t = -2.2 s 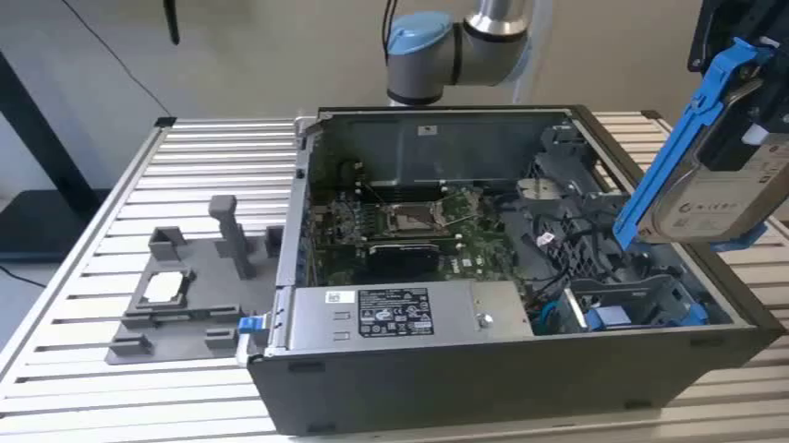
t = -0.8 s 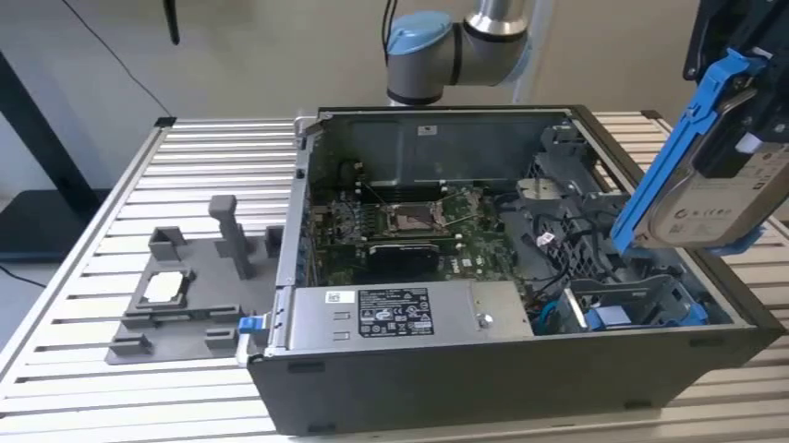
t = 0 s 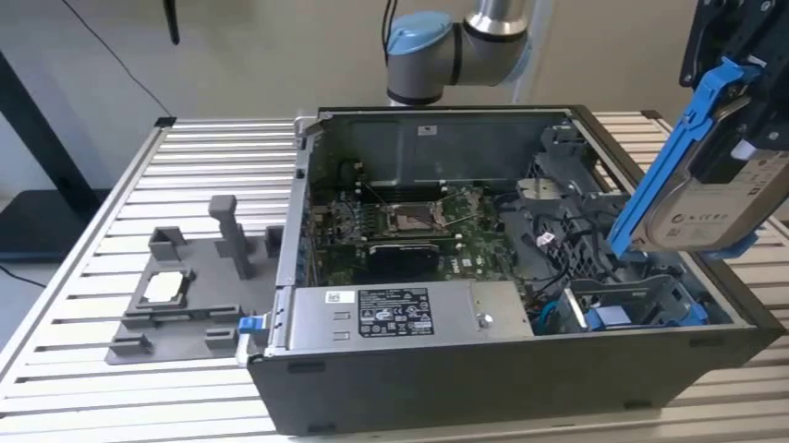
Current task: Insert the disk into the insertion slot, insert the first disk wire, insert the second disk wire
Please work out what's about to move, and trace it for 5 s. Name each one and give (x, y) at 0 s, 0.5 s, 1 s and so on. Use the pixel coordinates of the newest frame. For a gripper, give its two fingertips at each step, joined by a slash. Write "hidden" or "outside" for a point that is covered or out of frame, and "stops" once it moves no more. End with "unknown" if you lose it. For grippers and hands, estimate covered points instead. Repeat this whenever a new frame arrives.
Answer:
hard disk in blue caddy: (734, 166) (732, 169) (730, 171) (728, 174) (725, 177) (722, 181) (719, 185) (714, 191) (709, 197) (704, 204) (699, 210)
gripper: (689, 161)/(709, 180) (688, 164)/(707, 183) (686, 166)/(706, 185) (685, 168)/(704, 187) (683, 170)/(702, 189) (681, 173)/(700, 193) (678, 179)/(696, 198) (673, 185)/(691, 204) (669, 190)/(687, 210) (665, 197)/(682, 216) (661, 202)/(677, 222)

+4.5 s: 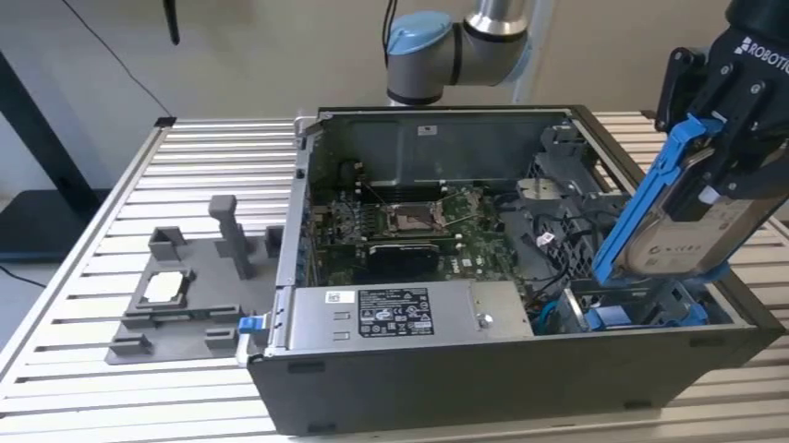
hard disk in blue caddy: (704, 204) (699, 210) (694, 215) (689, 220) (685, 225) (682, 229) (678, 233) (674, 238) (671, 241) (666, 247) (661, 253)
gripper: (665, 197)/(682, 216) (661, 202)/(677, 222) (657, 208)/(673, 227) (653, 213)/(669, 233) (650, 218)/(666, 237) (646, 222)/(662, 241) (642, 226)/(657, 245) (639, 228)/(653, 248) (636, 232)/(650, 252) (632, 239)/(645, 258) (627, 245)/(640, 265)

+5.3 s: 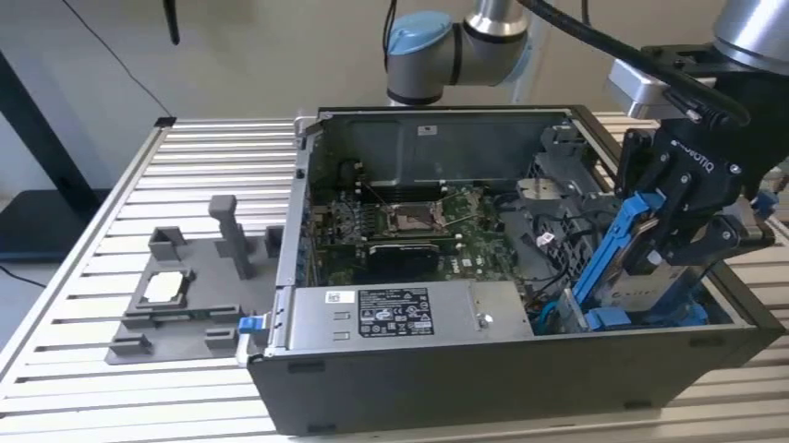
hard disk in blue caddy: (657, 258) (654, 262) (653, 264) (652, 265) (653, 270) (653, 271) (652, 271) (651, 270) (641, 282) (625, 303) (609, 323)

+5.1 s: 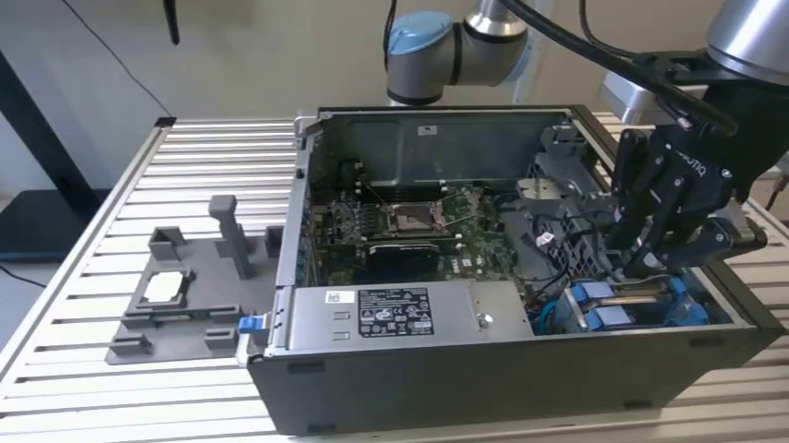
gripper: (618, 246)/(634, 272) (621, 240)/(638, 266) (623, 239)/(640, 265) (629, 233)/(645, 259) (632, 232)/(648, 258) (641, 230)/(659, 256) (648, 228)/(666, 253) (652, 223)/(669, 248) stops

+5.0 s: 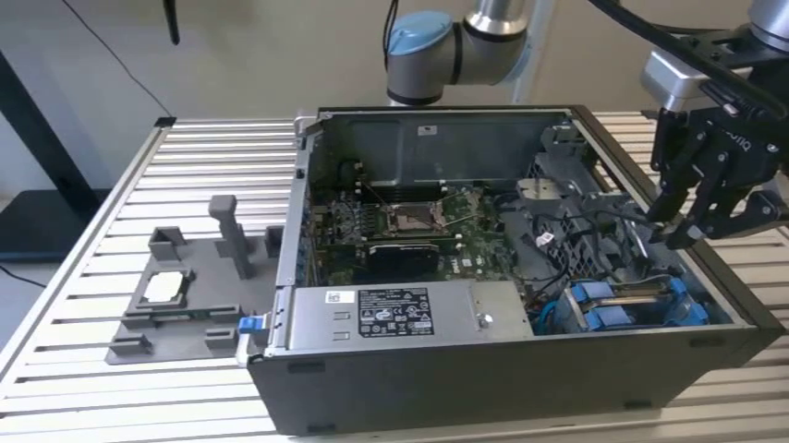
gripper: (656, 220)/(674, 244) (657, 221)/(675, 245) (656, 221)/(674, 246) (655, 221)/(673, 246) (655, 222)/(672, 246) (655, 222)/(672, 247) (658, 227)/(668, 242) (660, 231)/(665, 238) (660, 232)/(665, 239) (658, 235)/(663, 242) (656, 238)/(661, 246)

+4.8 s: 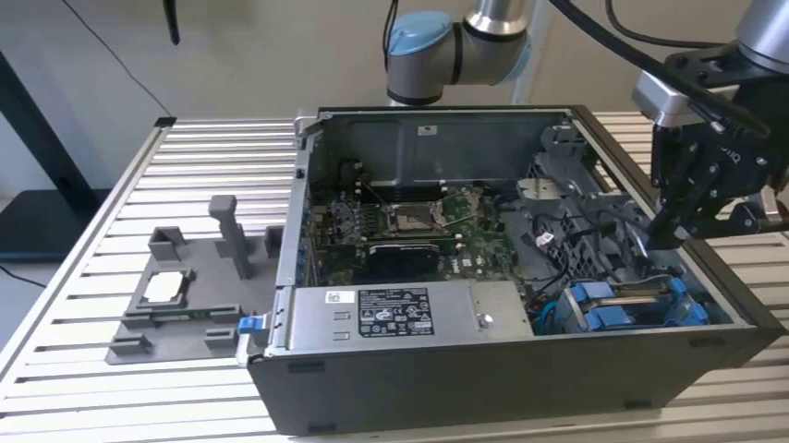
gripper: (657, 237)/(662, 244) (655, 241)/(660, 248) (654, 244)/(660, 251) (654, 245)/(660, 252) (654, 245)/(660, 252) (655, 247)/(660, 255) (654, 250)/(660, 258) (653, 252)/(658, 259) (652, 254)/(657, 261) stops

